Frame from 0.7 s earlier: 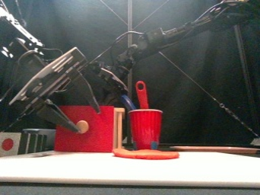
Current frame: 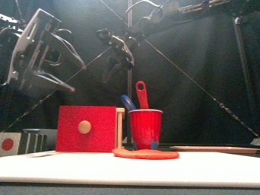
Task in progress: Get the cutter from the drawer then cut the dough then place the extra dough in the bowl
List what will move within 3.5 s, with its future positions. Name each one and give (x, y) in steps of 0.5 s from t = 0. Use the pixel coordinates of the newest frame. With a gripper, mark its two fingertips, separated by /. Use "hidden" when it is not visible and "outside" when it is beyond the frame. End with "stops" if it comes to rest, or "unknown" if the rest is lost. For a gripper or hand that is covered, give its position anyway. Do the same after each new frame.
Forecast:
left gripper: (85, 68)/(74, 90) (80, 61)/(73, 83) (75, 54)/(73, 75) (71, 48)/(72, 69) (71, 50)/(72, 70) (71, 51)/(71, 71) (71, 52)/(72, 72) (71, 53)/(72, 73)
right gripper: (104, 81)/(106, 83) (99, 89)/(103, 91) (95, 97)/(99, 98) (91, 105)/(96, 107) (92, 115)/(98, 116) (92, 117)/(97, 118) (104, 94)/(108, 95) (123, 60)/(127, 61)

